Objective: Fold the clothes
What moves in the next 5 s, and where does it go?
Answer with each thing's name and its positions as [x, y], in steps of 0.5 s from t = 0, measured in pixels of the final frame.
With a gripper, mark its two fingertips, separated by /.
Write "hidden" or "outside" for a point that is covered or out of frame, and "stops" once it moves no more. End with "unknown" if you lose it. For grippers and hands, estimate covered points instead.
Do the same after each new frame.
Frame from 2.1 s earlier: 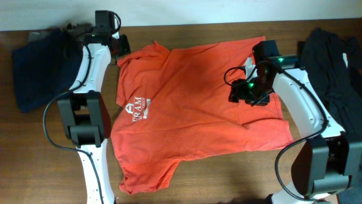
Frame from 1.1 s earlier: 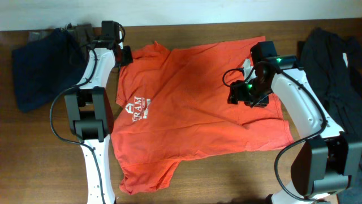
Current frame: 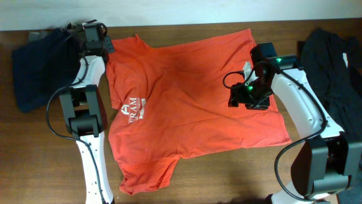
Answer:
robot's left gripper: [100, 40]/[100, 40] [111, 17]/[121, 16] [126, 35]/[126, 35] [136, 46]/[136, 46] [137, 38]/[137, 38] [137, 31]/[142, 30] [127, 28]/[149, 24] [104, 40]/[133, 32] [97, 39]/[129, 30] [83, 142]/[119, 130] [120, 189]/[148, 181]
robot's right gripper: [229, 105]/[246, 107] [229, 106]/[246, 108] [228, 105]/[247, 108] [228, 105]/[247, 108] [228, 105]/[247, 108] [228, 106]/[249, 109] [232, 104]/[259, 108] [258, 110]/[288, 120] [269, 120]/[302, 131] [270, 112]/[302, 124] [270, 110]/[302, 122]

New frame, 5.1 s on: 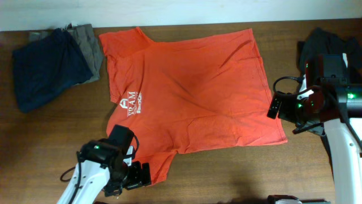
robot's left gripper: [123, 190]/[150, 181] [119, 189]/[145, 180] [120, 185]/[139, 179] [132, 185]/[132, 185] [133, 185]/[133, 185] [134, 182]/[134, 182] [134, 181]/[134, 181] [134, 181]/[134, 181] [135, 182]/[135, 182] [139, 171]/[139, 171] [135, 149]/[135, 149]
robot's right gripper: [270, 110]/[302, 122] [270, 111]/[302, 122] [270, 109]/[302, 120] [270, 102]/[302, 113] [265, 109]/[293, 122] [272, 130]/[292, 145] [270, 135]/[285, 149] [274, 137]/[280, 144] [277, 140]/[277, 140] [277, 142]/[277, 142] [275, 137]/[275, 138]

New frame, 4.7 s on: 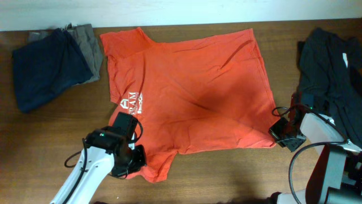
red t-shirt: [184, 100] [186, 96] [186, 85] [185, 84] [184, 82] stops
robot's left gripper: [139, 167]/[139, 167] [135, 136]/[135, 136] [130, 109]/[130, 109] [127, 107]/[127, 107] [116, 100]/[116, 100] [117, 94]/[117, 94] [114, 89]/[115, 88] [113, 89]/[117, 87] [104, 99]/[130, 89] [121, 123]/[140, 117] [134, 118]/[134, 118]
robot's right gripper: [277, 141]/[277, 141] [278, 129]/[278, 129] [282, 112]/[282, 112] [275, 97]/[275, 97] [271, 95]/[271, 95] [273, 92]/[273, 92] [275, 86]/[275, 86] [270, 85]/[275, 91] [266, 75]/[285, 92] [274, 95]/[279, 98] [268, 105]/[268, 105]

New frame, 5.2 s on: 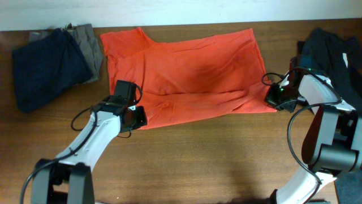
robot's left gripper: [137, 121]/[137, 121] [132, 122]/[132, 122] [128, 121]/[128, 121] [120, 119]/[120, 119] [108, 119]/[108, 119] [104, 107]/[104, 107] [130, 95]/[130, 95] [140, 102]/[140, 102] [127, 95]/[127, 95] [120, 93]/[120, 93] [101, 85]/[124, 78]
robot's right gripper: [268, 105]/[268, 105] [264, 104]/[264, 104] [263, 104]/[263, 104] [267, 108]/[267, 108] [271, 112]/[271, 112] [281, 103]/[281, 103] [264, 90]/[264, 90] [258, 99]/[258, 99] [263, 100]/[263, 100] [270, 105]/[270, 105] [272, 88]/[293, 97]

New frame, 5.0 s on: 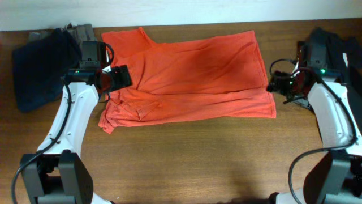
robot's left gripper: [101, 86]/[126, 77] [93, 27]/[122, 21] [87, 37]/[109, 27] [101, 47]/[118, 36] [108, 45]/[121, 37] [117, 44]/[122, 40] [117, 45]/[122, 42] [117, 46]/[122, 43] [117, 46]/[122, 43] [118, 46]/[121, 44] [117, 45]/[117, 45]
robot's right gripper: [270, 86]/[293, 97] [272, 26]/[297, 35] [255, 36]/[276, 43] [252, 38]/[273, 45] [252, 38]/[273, 45] [254, 32]/[276, 38] [238, 34]/[257, 39] [241, 38]/[262, 40] [240, 37]/[261, 38] [246, 39]/[252, 39] [253, 36]/[254, 36]

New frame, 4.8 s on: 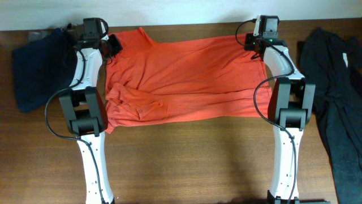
red t-shirt: [183, 80] [183, 80] [184, 80] [185, 81] [185, 82] [186, 84] [187, 88] [186, 91] [186, 93] [186, 95] [186, 97]
robot's left gripper: [117, 46]/[117, 46] [118, 43]/[118, 43] [117, 42]/[117, 42] [108, 46]/[108, 46] [111, 47]/[111, 47] [110, 54]/[110, 54] [111, 64]/[111, 64] [106, 69]/[106, 69] [109, 76]/[109, 76] [109, 78]/[109, 78] [116, 81]/[116, 81]
robot's right gripper: [252, 39]/[253, 39] [255, 31]/[255, 31] [254, 33]/[255, 33] [257, 36]/[257, 36] [263, 40]/[263, 40] [265, 39]/[265, 39] [270, 50]/[270, 50] [273, 51]/[273, 51] [275, 57]/[275, 57] [279, 64]/[280, 64] [283, 70]/[285, 70]

